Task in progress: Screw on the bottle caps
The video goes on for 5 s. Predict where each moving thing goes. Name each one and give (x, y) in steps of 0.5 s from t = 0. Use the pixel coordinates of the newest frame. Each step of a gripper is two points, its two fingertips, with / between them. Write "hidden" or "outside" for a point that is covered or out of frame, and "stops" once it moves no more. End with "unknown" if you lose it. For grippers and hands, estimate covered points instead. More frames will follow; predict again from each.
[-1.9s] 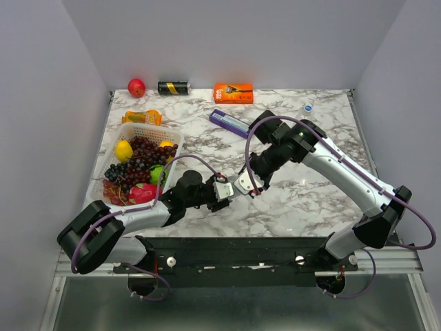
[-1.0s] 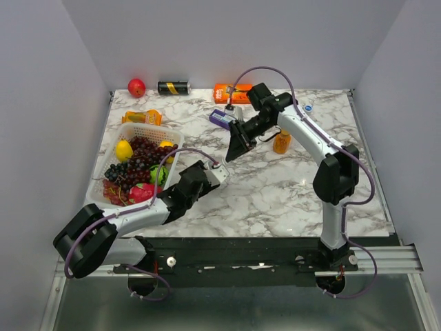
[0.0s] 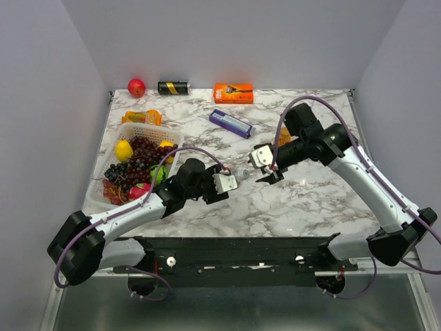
clear plastic water bottle: (227, 180) (226, 181) (226, 181) (221, 175) (218, 171) (223, 178) stops
robot's left gripper: (221, 176)/(225, 192) (222, 177)/(226, 194) (221, 178)/(225, 195) (214, 170)/(220, 186) (192, 155)/(201, 168) (210, 168)/(216, 184) (218, 176)/(222, 193) stops
robot's right gripper: (256, 180)/(248, 163) (249, 182)/(240, 169) (247, 183)/(242, 176) (238, 170)/(236, 163) (227, 153)/(229, 153) (247, 158)/(244, 142) (246, 185)/(237, 170) (243, 181)/(236, 170) (242, 184)/(236, 176) (240, 184)/(236, 177) (239, 181)/(235, 173)

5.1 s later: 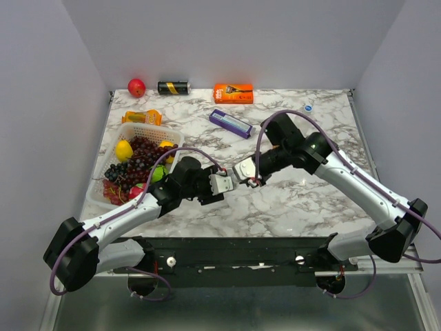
clear plastic water bottle: (223, 181) (214, 157) (215, 155) (225, 173) (227, 176) (226, 176) (218, 168) (215, 163) (215, 161) (217, 158) (227, 155)
robot's left gripper: (218, 178)/(221, 195) (198, 151)/(208, 164) (193, 143)/(201, 156) (211, 169)/(216, 185) (217, 171)/(221, 187) (216, 171)/(221, 188) (206, 165)/(215, 180) (199, 162)/(212, 173) (202, 161)/(216, 171) (210, 163)/(224, 171) (211, 162)/(229, 175)
robot's right gripper: (239, 181)/(235, 173) (227, 151)/(229, 148) (230, 138)/(232, 140) (251, 176)/(245, 157) (247, 178)/(241, 164) (243, 175)/(240, 167) (232, 159)/(232, 155) (223, 146)/(226, 144) (219, 141)/(224, 138) (215, 140)/(222, 136) (219, 136)/(221, 133)

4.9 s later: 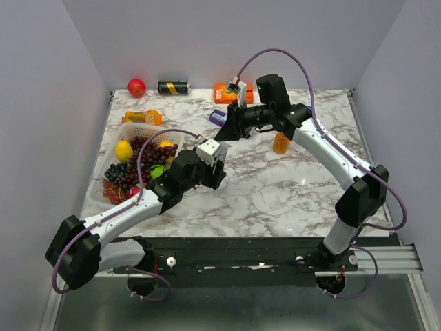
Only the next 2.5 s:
clear plastic water bottle: (219, 157) (257, 151) (263, 149) stops
robot's left gripper: (212, 164)/(227, 174) (199, 160)/(218, 174) (199, 156)/(218, 170) (199, 153)/(217, 167) stops
robot's right gripper: (216, 137)/(219, 135) (258, 140)/(262, 136) (262, 138)/(266, 134) (260, 138)/(268, 131) (258, 131)/(273, 117) (275, 116)/(297, 104)

